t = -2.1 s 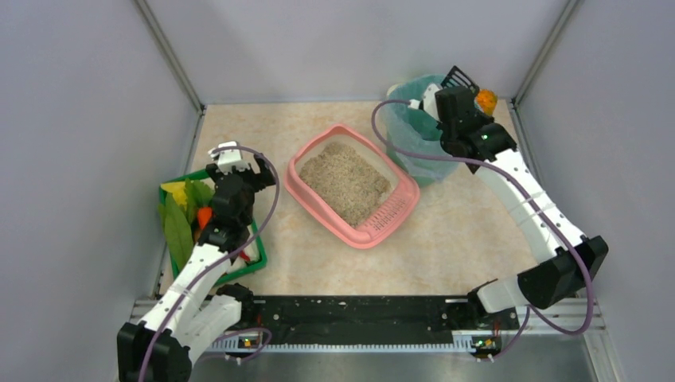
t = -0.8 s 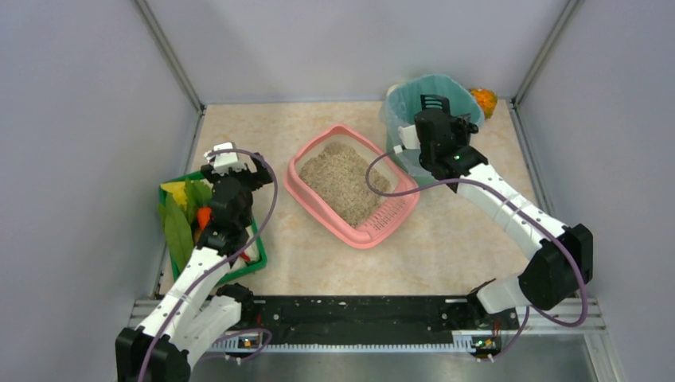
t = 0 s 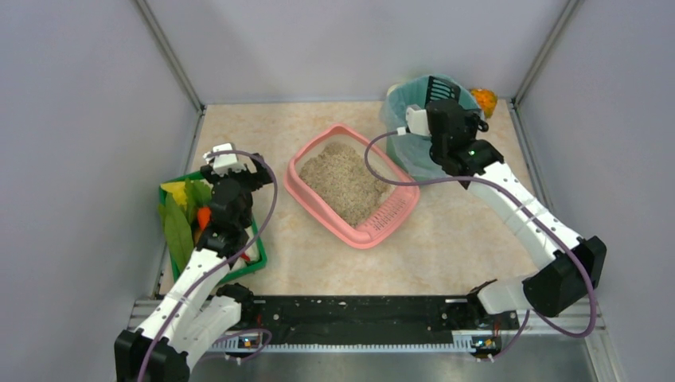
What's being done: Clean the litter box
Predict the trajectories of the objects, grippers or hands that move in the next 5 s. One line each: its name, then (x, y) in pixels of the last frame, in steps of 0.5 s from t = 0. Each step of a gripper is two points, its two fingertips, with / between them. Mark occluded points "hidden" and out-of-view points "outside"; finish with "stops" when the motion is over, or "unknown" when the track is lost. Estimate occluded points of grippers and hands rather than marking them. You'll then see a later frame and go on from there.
black slotted litter scoop: (445, 96) (447, 102) (439, 91) (415, 91) (387, 117) (363, 157) (352, 162) (351, 167) (350, 162) (347, 150) (352, 160)
robot's left gripper: (230, 164)/(261, 156) (229, 164)/(261, 156) (230, 165)/(262, 157) (235, 166)/(266, 159) (237, 147)/(269, 141) (286, 125)/(313, 127) (307, 146)/(332, 149) (302, 148)/(329, 148) (303, 146)/(330, 145) (254, 136)/(285, 130) (246, 154)/(277, 148)
robot's right gripper: (476, 117)/(478, 111) (482, 127)/(485, 120) (469, 125)/(474, 120) (438, 125)/(444, 120) (403, 156)/(408, 151) (383, 185)/(386, 181) (373, 186)/(377, 181) (372, 190)/(376, 186) (374, 191)/(377, 186) (368, 172)/(372, 167) (369, 175)/(374, 172)

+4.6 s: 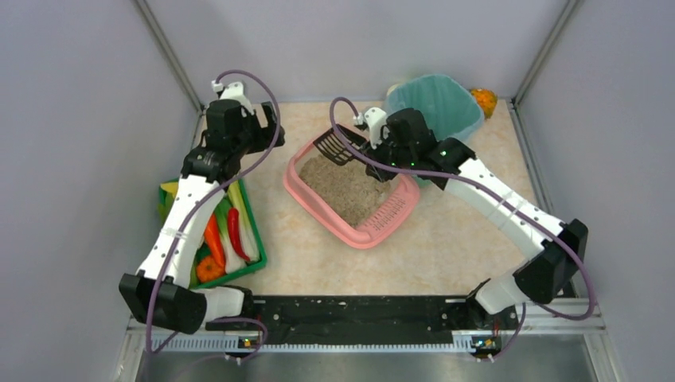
black slotted litter scoop: (347, 149) (353, 161) (359, 174) (356, 176) (346, 170) (337, 167) (340, 165) (346, 162) (352, 159) stops
beige litter clump: hidden hidden hidden hidden hidden (326, 157) (331, 158) (337, 159) (344, 159) (349, 160) (347, 164)
robot's left gripper: (251, 137)/(282, 130) (246, 157)/(277, 150) (239, 157)/(271, 151) (238, 157)/(270, 151) (235, 156)/(268, 151) (231, 155)/(265, 150) (231, 155)/(265, 150) (231, 166)/(264, 160) (230, 175)/(262, 169) (225, 176)/(257, 169) (224, 176)/(256, 168)
robot's right gripper: (368, 171)/(372, 167) (369, 174)/(374, 170) (375, 192)/(380, 189) (375, 198)/(380, 195) (362, 187)/(366, 184) (356, 188)/(360, 184) (352, 180)/(356, 177) (365, 186)/(369, 183) (377, 185)/(381, 181) (388, 184)/(391, 179) (384, 186)/(388, 181)

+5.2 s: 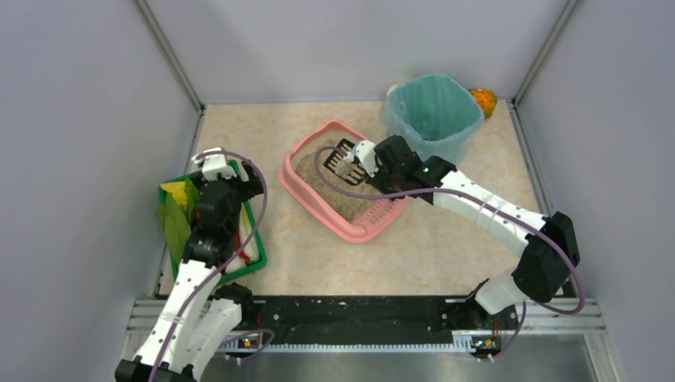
black slotted litter scoop: (352, 165) (360, 168) (361, 164) (360, 164) (354, 165) (353, 151) (367, 128) (425, 101) (450, 98) (441, 107) (432, 105)
beige litter clump: (345, 167) (353, 164) (353, 160) (352, 160) (346, 161) (344, 149) (358, 128) (415, 104) (440, 102) hidden hidden
robot's right gripper: (383, 189)/(387, 185) (383, 194)/(387, 190) (384, 191)/(388, 187) (380, 192)/(385, 188) (377, 193)/(381, 189) (378, 183)/(382, 178) (396, 158)/(401, 153) (461, 134)/(468, 130) (484, 131)/(490, 126) (478, 127)/(479, 121) (468, 116)/(468, 110)

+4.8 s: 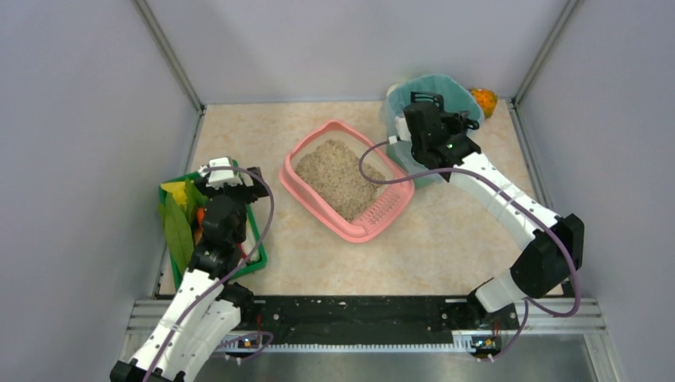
black slotted litter scoop: (430, 108) (437, 100) (438, 99) (445, 93) (422, 101) (390, 113) (361, 137) (353, 155) stops
robot's left gripper: (224, 174)/(258, 168) (222, 173)/(256, 167) (221, 174)/(255, 167) (221, 174)/(255, 167) (224, 176)/(258, 169) (233, 150)/(268, 147) (276, 128)/(303, 128) (318, 137)/(333, 135) (331, 144)/(331, 144) stops
robot's right gripper: (467, 119)/(467, 113) (477, 110)/(476, 104) (478, 111)/(478, 104) (486, 111)/(487, 105) (482, 104)/(487, 98) (414, 119)/(419, 114) (382, 175)/(386, 170) (375, 182)/(379, 177) (374, 182)/(377, 177) (375, 180)/(379, 173) (377, 176)/(380, 171)

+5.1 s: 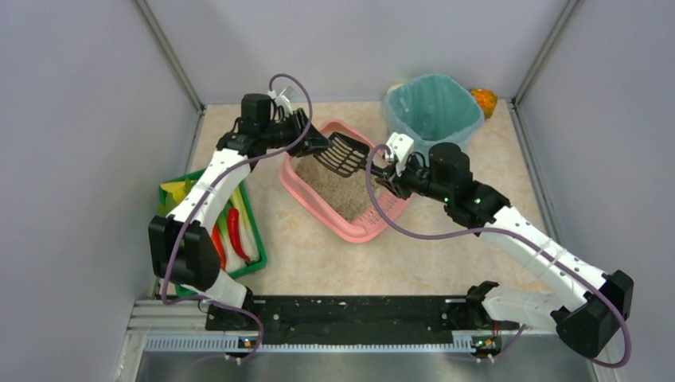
black slotted litter scoop: (351, 158) (354, 167) (355, 176) (350, 183) (336, 180) (325, 176) (321, 175) (323, 175) (325, 173) (331, 175) (337, 176)
robot's left gripper: (325, 147)/(331, 143) (256, 128)/(281, 119) (237, 149)/(265, 140) (234, 148)/(262, 139) (230, 147)/(259, 139) (229, 146)/(258, 138) (229, 146)/(258, 137) (226, 146)/(256, 138) (226, 148)/(256, 140) (226, 148)/(256, 140) (235, 150)/(264, 143)
robot's right gripper: (377, 177)/(380, 172) (375, 170)/(379, 165) (377, 183)/(379, 179) (370, 189)/(372, 184) (352, 184)/(354, 180) (343, 181)/(345, 177) (341, 185)/(344, 180) (341, 185)/(343, 182) (343, 181)/(346, 178) (351, 183)/(354, 180) (365, 185)/(367, 181)

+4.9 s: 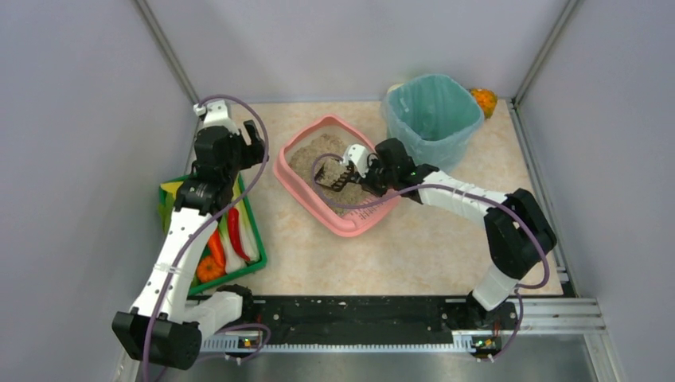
black slotted litter scoop: (339, 176) (330, 178) (320, 175) (314, 173) (308, 167) (315, 168) (328, 165) (332, 169) (322, 174) (307, 176) (301, 168)
robot's right gripper: (364, 186)/(366, 182) (358, 189)/(359, 185) (339, 185)/(341, 180) (332, 187)/(335, 183) (327, 185)/(330, 181) (336, 185)/(340, 182) (347, 181)/(350, 178) (362, 182)/(365, 178) (346, 187)/(347, 182) (325, 187)/(327, 183) (316, 184)/(319, 180)

